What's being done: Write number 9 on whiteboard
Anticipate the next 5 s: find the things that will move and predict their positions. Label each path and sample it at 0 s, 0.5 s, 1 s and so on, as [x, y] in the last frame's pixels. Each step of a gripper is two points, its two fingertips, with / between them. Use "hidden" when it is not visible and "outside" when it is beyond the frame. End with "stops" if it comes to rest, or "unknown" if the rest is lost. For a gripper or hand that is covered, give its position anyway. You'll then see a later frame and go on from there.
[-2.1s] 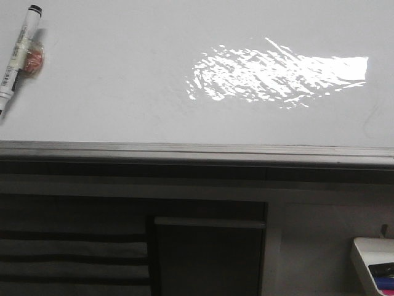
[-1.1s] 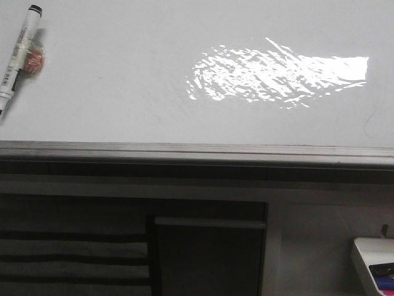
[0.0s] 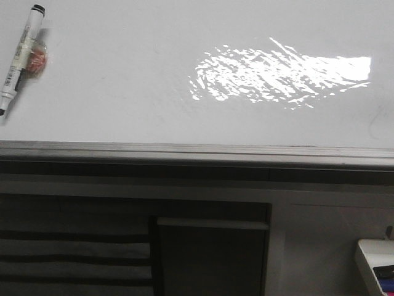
white marker with taped red magnet: [22, 59] [22, 59] [22, 59] [22, 59] [22, 59] [22, 59] [22, 59] [25, 53] [50, 51] [121, 53] [153, 45]
left gripper: outside outside outside outside outside [14, 76]/[0, 65] [27, 91]/[9, 68] [21, 90]/[6, 66] [28, 93]/[21, 65] [74, 104]/[71, 70] [100, 103]/[98, 65]

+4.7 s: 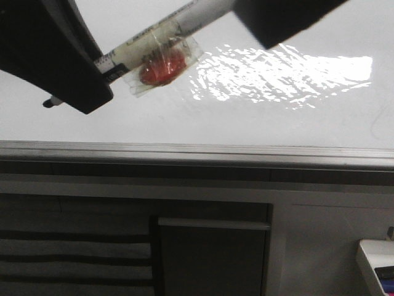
white marker with taped red magnet: [153, 45] [153, 45] [152, 46] [164, 45] [271, 23] [320, 29] [308, 41] [292, 44] [275, 60] [273, 45] [278, 28]
left gripper: [100, 103]/[98, 65] [100, 104]/[98, 65] [100, 105]/[98, 65] [90, 86]/[91, 47] outside outside outside outside outside [135, 57]/[134, 15] [199, 78]/[195, 38]
right gripper: [254, 32]/[286, 25] [207, 37]/[233, 32] [171, 41]/[192, 39] [184, 39]/[205, 37] [290, 19]/[309, 20] [335, 26]/[355, 31] [320, 37]/[340, 42] [302, 39]/[322, 43] [283, 54]/[304, 57] [294, 37]/[315, 34] [308, 19]/[328, 12]

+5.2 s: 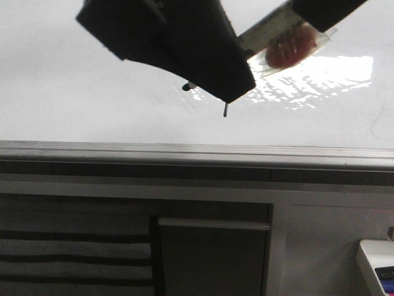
white marker with taped red magnet: [279, 28] [281, 28] [191, 34] [100, 40] [26, 45] [26, 48] stops
left gripper: [243, 92]/[237, 54] [241, 77]/[239, 48] [164, 74]/[158, 52] [86, 71]/[78, 57] [24, 69]/[11, 61] [29, 67]/[4, 62] outside outside outside outside outside

